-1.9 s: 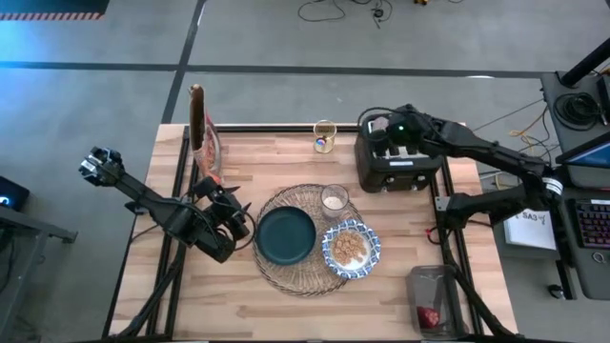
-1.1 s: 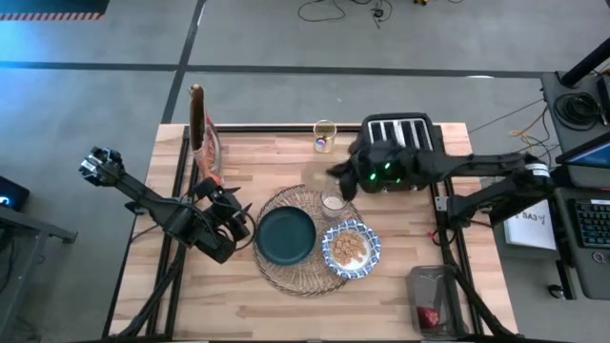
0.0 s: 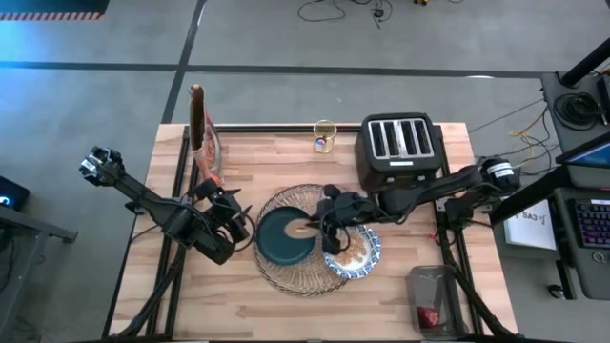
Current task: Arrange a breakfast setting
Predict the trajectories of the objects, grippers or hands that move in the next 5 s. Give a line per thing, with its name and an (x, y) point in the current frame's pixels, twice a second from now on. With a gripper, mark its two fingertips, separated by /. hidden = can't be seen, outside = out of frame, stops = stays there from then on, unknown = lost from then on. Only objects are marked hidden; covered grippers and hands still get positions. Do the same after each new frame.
red apple: (428, 317) (428, 317) (428, 317) (428, 317) (428, 317) (428, 317) hidden hidden hidden (430, 319) (434, 329)
robot's right gripper: (306, 223)/(307, 221) (300, 227)/(300, 225) (300, 230)/(300, 222) (326, 234)/(328, 226) (379, 267)/(389, 259) (417, 309)/(434, 302) (425, 324)/(441, 315) (426, 328)/(440, 319) (424, 328)/(438, 319) (429, 328)/(438, 320) (434, 340)/(442, 332)

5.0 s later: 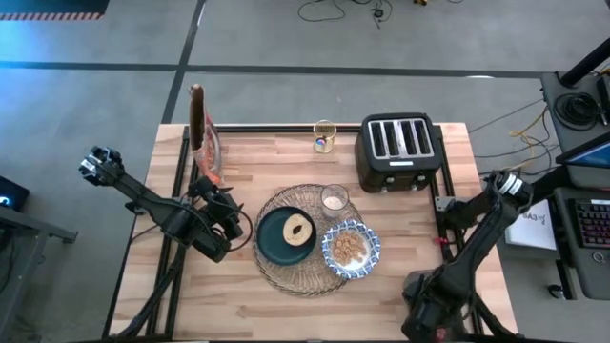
red apple: (434, 329) (414, 289) (373, 234) (366, 209) (335, 202) (304, 215) (292, 217) (288, 221) stops
robot's left gripper: (234, 188)/(243, 203) (243, 192)/(252, 207) (268, 206)/(274, 223) (279, 208)/(285, 226) (285, 206)/(287, 224) (284, 203)/(286, 221) (285, 205)/(286, 226) (283, 207)/(284, 230) (290, 210)/(290, 233) stops
robot's right gripper: (434, 340)/(442, 332) (421, 300)/(428, 294) (379, 245)/(384, 233) (370, 220)/(375, 208) (344, 207)/(350, 195) (311, 222)/(312, 208) (304, 220)/(305, 205) (297, 220)/(297, 206) stops

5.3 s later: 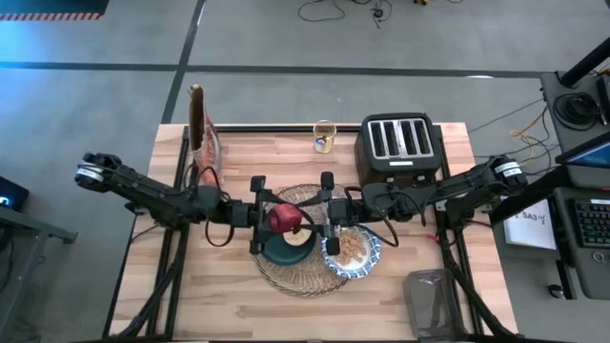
red apple: (284, 218) (285, 217) (280, 212) (285, 201) (290, 190) (294, 184) (296, 191) (302, 191) (307, 191) (312, 191) (314, 191)
robot's left gripper: (293, 207)/(291, 230) (292, 208)/(292, 226) (290, 203)/(290, 220) (284, 170)/(290, 182) (287, 172)/(294, 181) (293, 185)/(300, 193) (293, 191)/(300, 199) (293, 191)/(302, 202) (295, 186)/(304, 197) (292, 178)/(299, 192) (286, 181)/(291, 197)
robot's right gripper: (295, 220)/(295, 205) (295, 222)/(294, 206) (310, 217)/(310, 197) (329, 197)/(334, 180) (343, 193)/(349, 177) (346, 194)/(351, 178) (346, 195)/(352, 179) (346, 195)/(352, 179) (347, 195)/(352, 179) (363, 184)/(370, 169) (353, 166)/(362, 153)

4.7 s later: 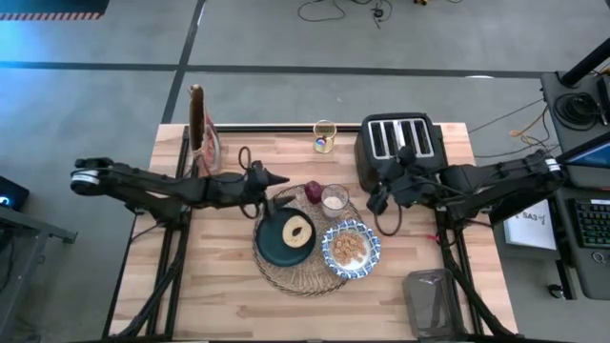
robot's left gripper: (290, 180)/(295, 196) (286, 180)/(290, 197) (284, 173)/(289, 190) (280, 167)/(287, 184) (280, 167)/(287, 184) (279, 166)/(287, 183) (279, 165)/(286, 182) stops
robot's right gripper: (362, 179)/(371, 165) (344, 156)/(353, 144) (332, 150)/(334, 137) (324, 146)/(327, 133) (323, 145)/(326, 133) (320, 141)/(323, 131) (321, 138)/(323, 131) (318, 136)/(320, 131) (319, 135)/(320, 131) (318, 143)/(319, 136) (313, 137)/(314, 130)

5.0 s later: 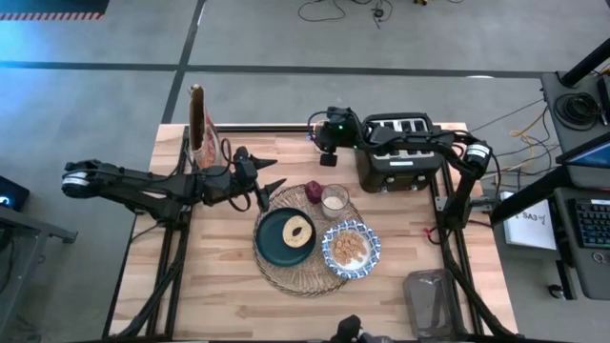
robot's left gripper: (278, 161)/(286, 178) (277, 161)/(285, 177) (283, 152)/(291, 168) (296, 150)/(301, 166) (306, 137)/(308, 153) (309, 129)/(311, 143) (310, 132)/(311, 141) (311, 134)/(312, 139) (312, 135)/(312, 135) (312, 135)/(312, 135) (320, 122)/(320, 122)
robot's right gripper: (313, 137)/(314, 130) (312, 139)/(314, 132) (320, 135)/(322, 128) (339, 135)/(342, 129) (348, 139)/(352, 133) stops

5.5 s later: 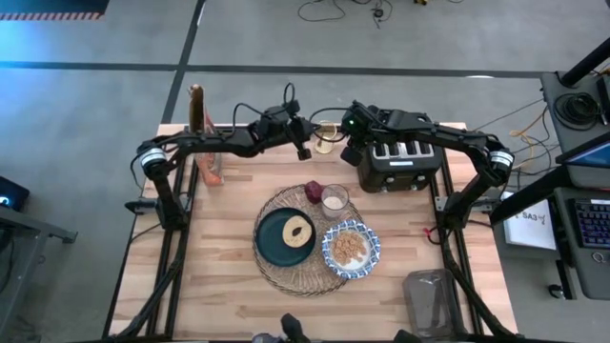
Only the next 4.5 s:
robot's left gripper: (320, 126)/(320, 126) (320, 135)/(320, 135) (320, 133)/(321, 136) (332, 126)/(334, 135) (338, 126)/(340, 134) (341, 124)/(343, 131) (343, 126)/(343, 126) (341, 117)/(341, 117) (336, 97)/(336, 97) (315, 104)/(315, 104)
robot's right gripper: (350, 139)/(353, 134) (350, 139)/(353, 134) (350, 139)/(353, 134) (350, 140)/(354, 134) (351, 140)/(354, 134) (351, 140)/(354, 134) (352, 140)/(355, 134) (352, 140)/(355, 134) (346, 140)/(349, 135) (328, 151)/(330, 147)

